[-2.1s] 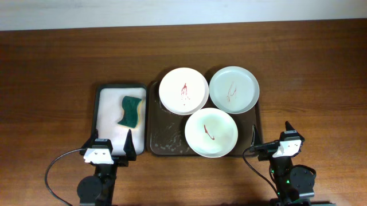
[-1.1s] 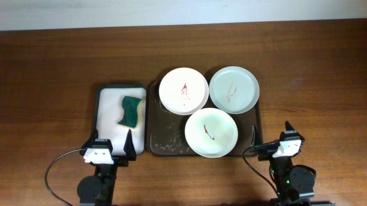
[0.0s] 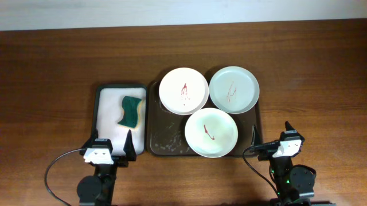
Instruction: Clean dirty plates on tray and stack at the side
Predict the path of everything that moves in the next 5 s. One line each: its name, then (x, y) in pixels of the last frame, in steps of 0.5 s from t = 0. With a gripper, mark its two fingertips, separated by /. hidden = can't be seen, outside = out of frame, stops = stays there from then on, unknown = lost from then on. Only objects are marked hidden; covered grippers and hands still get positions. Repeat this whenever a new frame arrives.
green and yellow sponge: (130, 112) (130, 112) (130, 112) (132, 115) (131, 119) (154, 116) (202, 112) (205, 127) (182, 125) (140, 118) (130, 116)
cream plate: (211, 133) (211, 133) (211, 133) (211, 133) (211, 133) (206, 133) (206, 133) (206, 132) (205, 131) (205, 131) (217, 115)
robot's left gripper: (98, 131)/(128, 131) (101, 122)/(131, 122) (112, 100)/(136, 99) (133, 114)/(133, 114) (131, 116)/(131, 116) (130, 113)/(130, 113) (203, 113)/(203, 113) (203, 127)/(203, 127) (178, 117)/(178, 117) (127, 113)/(127, 113) (120, 110)/(141, 106)
robot's right gripper: (254, 126)/(284, 123) (250, 124)/(279, 121) (237, 115)/(263, 112) (236, 119)/(261, 116) (234, 130)/(240, 131) (230, 133)/(230, 133) (229, 133)/(229, 133) (229, 133)/(229, 133) (228, 133)/(230, 133) (229, 133)/(229, 133) (240, 111)/(240, 111)

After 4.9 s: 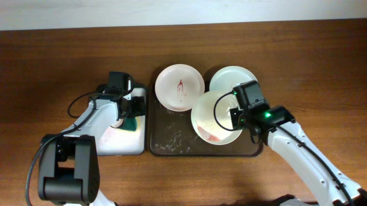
cream plate: (217, 118) (216, 104) (214, 101) (216, 98) (233, 89) (298, 92) (304, 102) (298, 108) stops
pale pink plate: (179, 88) (179, 88) (179, 88) (179, 88) (179, 88) (179, 88) (179, 88) (179, 88) (184, 112) (184, 120) (183, 117)
robot's left gripper: (120, 111)/(141, 107) (122, 110)/(139, 108) (129, 122)/(130, 122) (117, 115)/(141, 112) (117, 115)/(141, 112) (117, 115)/(141, 112) (117, 115)/(141, 112) (117, 115)/(141, 112) (117, 115)/(142, 112) (117, 115)/(142, 112) (129, 116)/(130, 115)
robot's right gripper: (243, 113)/(243, 113) (239, 102)/(239, 102) (239, 99)/(239, 99) (241, 95)/(241, 95) (256, 87)/(256, 87) (323, 102)/(323, 102) (271, 85)/(281, 90) (199, 76)/(208, 72) (202, 92)/(202, 92) (207, 109)/(207, 109) (206, 115)/(206, 115)

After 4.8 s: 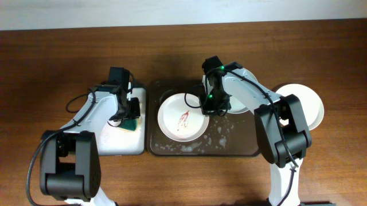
green and yellow sponge: (130, 117) (128, 107) (120, 93) (116, 84) (142, 93) (176, 106) (183, 115) (187, 113) (189, 111) (187, 111) (185, 111)
robot's left gripper: (123, 115)/(136, 113) (128, 115)/(128, 115) (116, 94)/(116, 94) (111, 84)/(111, 84) (121, 105)/(121, 105) (179, 102)/(179, 102) (188, 113)/(188, 113) (172, 102)/(172, 102) (179, 111)/(179, 111) (180, 114)/(180, 114) (183, 107)/(183, 107)
robot's right gripper: (206, 115)/(206, 115) (206, 115)/(206, 115) (206, 115)/(206, 115) (206, 115)/(206, 115) (206, 115)/(206, 115) (206, 116)/(206, 116) (206, 116)/(206, 116) (205, 117)/(206, 117) (206, 117)/(206, 117) (202, 110)/(202, 110) (207, 121)/(212, 123)

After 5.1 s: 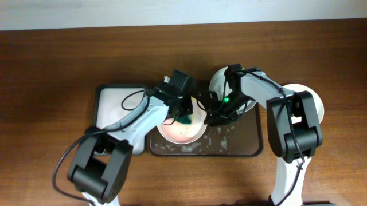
green and yellow sponge: (185, 111) (174, 111) (184, 120) (143, 114) (126, 113) stops
pale pink plate: (182, 120) (182, 118) (183, 118) (182, 118) (187, 106) (205, 87) (260, 85) (310, 103) (298, 108) stops
pale blue plate: (234, 90) (234, 90) (234, 90) (234, 90) (234, 90) (234, 90) (234, 90) (234, 90) (234, 90) (228, 94) (197, 114)
robot's left gripper: (183, 108)/(183, 108) (172, 109)/(172, 109) (182, 118)/(182, 118) (132, 99)/(132, 99) (119, 115)/(137, 113) (117, 115)/(140, 113) stops
robot's right gripper: (205, 123)/(210, 125) (207, 123)/(213, 125) (208, 123)/(213, 125) (204, 115)/(207, 116) (227, 95)/(227, 95) (210, 87)/(210, 87) (296, 84)/(296, 84) (322, 111)/(328, 120) (256, 73)/(274, 75) (253, 82)/(257, 82) (218, 107)/(218, 107)

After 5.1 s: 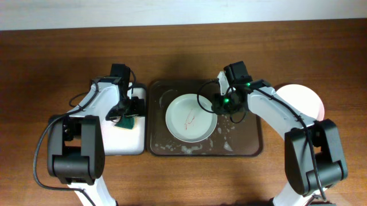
green and yellow sponge: (126, 115) (128, 116) (126, 101) (119, 78) (118, 88) (125, 104) (146, 112) (175, 114) (192, 116) (190, 114) (179, 104)
robot's left gripper: (117, 116)/(141, 114) (129, 117)/(129, 117) (125, 98)/(125, 98) (113, 73)/(113, 73) (97, 80)/(97, 80) (119, 103)/(119, 103) (167, 101)/(167, 101) (196, 115)/(196, 115) (181, 116)/(181, 116) (190, 112)/(190, 112) (190, 116)/(190, 116)
robot's right gripper: (212, 108)/(217, 108) (212, 119)/(219, 119) (212, 119)/(219, 119) (212, 119)/(219, 119) (212, 119)/(219, 119) (212, 119)/(219, 119) (212, 119)/(219, 119) (211, 118)/(220, 119) (215, 120)/(224, 121) stops

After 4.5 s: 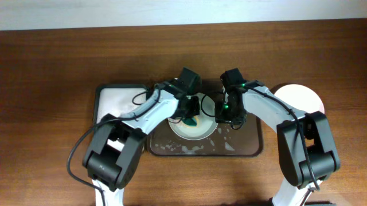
green and yellow sponge: (190, 114) (179, 104) (167, 94) (149, 98) (130, 101) (126, 116) stops
pale blue plate: (193, 116) (193, 118) (193, 119) (194, 120) (196, 121) (198, 121) (214, 95) (215, 91) (251, 89) (300, 107) (299, 107)
robot's left gripper: (190, 112)/(190, 112) (190, 116)/(190, 116) (169, 97)/(169, 96) (195, 105)/(196, 105) (146, 98)/(147, 98) (123, 115)/(123, 115) (119, 115)/(136, 113) (113, 117)/(138, 114) (113, 118)/(138, 114) (113, 118)/(138, 114) (107, 124)/(134, 117)
robot's right gripper: (217, 121)/(226, 122) (217, 121)/(226, 122) (217, 121)/(227, 121) (217, 121)/(227, 121) (219, 122)/(226, 122) (222, 122)/(223, 122) (248, 89)/(248, 89) (228, 90)/(228, 90) (277, 91)/(277, 91) (311, 103)/(321, 115) (232, 120)/(258, 121)

